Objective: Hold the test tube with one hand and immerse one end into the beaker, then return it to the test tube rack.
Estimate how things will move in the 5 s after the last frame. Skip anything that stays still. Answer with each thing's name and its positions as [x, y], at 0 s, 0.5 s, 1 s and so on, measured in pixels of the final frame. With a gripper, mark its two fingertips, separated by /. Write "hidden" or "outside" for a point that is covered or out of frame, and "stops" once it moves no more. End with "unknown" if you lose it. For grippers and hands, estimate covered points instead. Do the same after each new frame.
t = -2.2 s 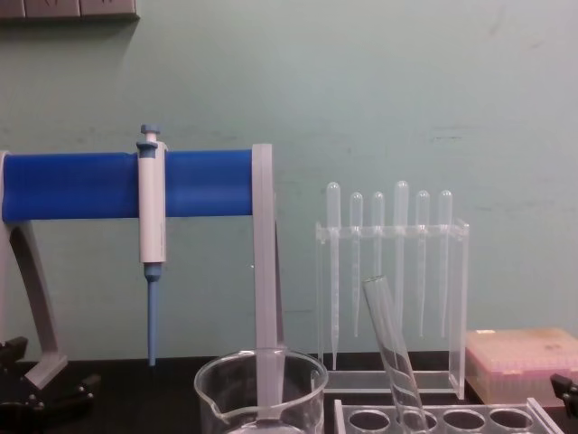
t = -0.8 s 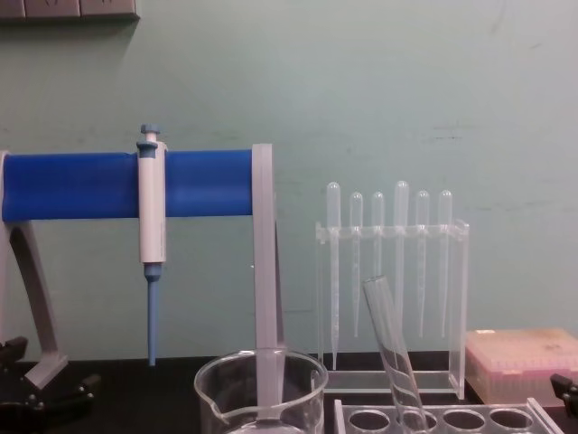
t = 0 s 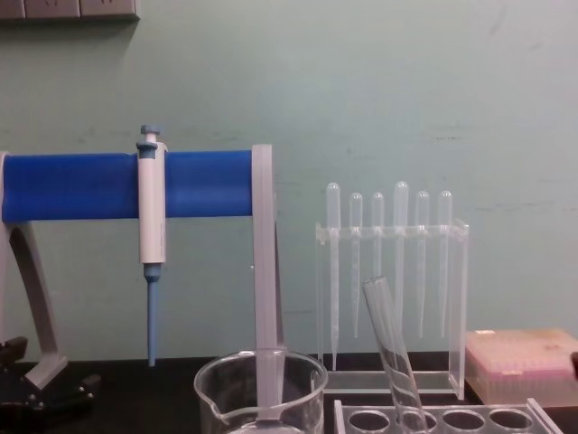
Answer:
glass test tube: [402, 378] [402, 378] [402, 378] [402, 378] [405, 371] [419, 311] [433, 248] stops
robot's right gripper: outside [459, 361]/[504, 302] [365, 365]/[414, 316] [347, 368]/[386, 333] [366, 354]/[382, 340] [388, 272]/[402, 265] [404, 189]/[419, 184] [404, 193]/[419, 188] stops

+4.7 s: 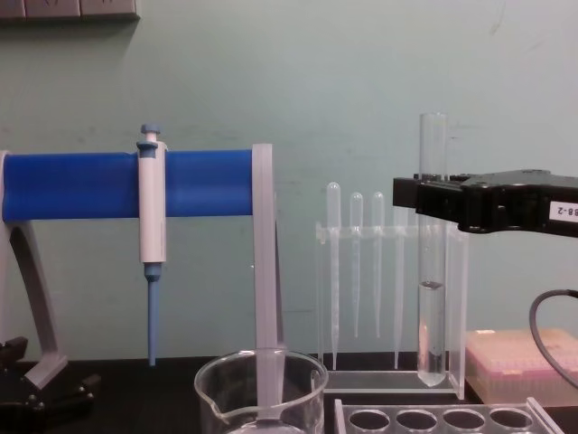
glass test tube: [432, 250] [432, 250] [432, 250] [432, 250] [432, 250] [429, 248] [399, 244] [305, 263] [267, 316] [266, 352] [266, 355]
robot's right gripper: [403, 194]/[418, 190] [403, 194]/[418, 190] [403, 194]/[418, 190] [403, 194]/[418, 190] [403, 194]/[418, 190] [403, 194]/[418, 190] [362, 167]/[377, 163] [250, 176]/[267, 172] [240, 274]/[256, 267] [238, 316]/[254, 308] [239, 314]/[254, 306]

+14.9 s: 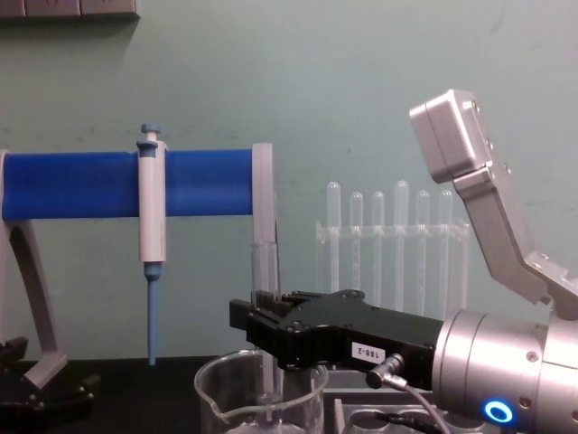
glass test tube: [266, 354] [266, 354] [265, 339] [269, 280] [323, 294] [377, 308] [419, 323] [413, 343] [406, 364] [400, 380] [400, 380]
robot's right gripper: [239, 313]/[255, 305] [239, 313]/[255, 305] [239, 313]/[255, 305] [237, 181]/[254, 177] [364, 116]/[380, 114] [393, 240]/[408, 235] [387, 287]/[402, 280] [372, 339]/[385, 329] [362, 359]/[388, 339] [504, 368]/[557, 325] outside

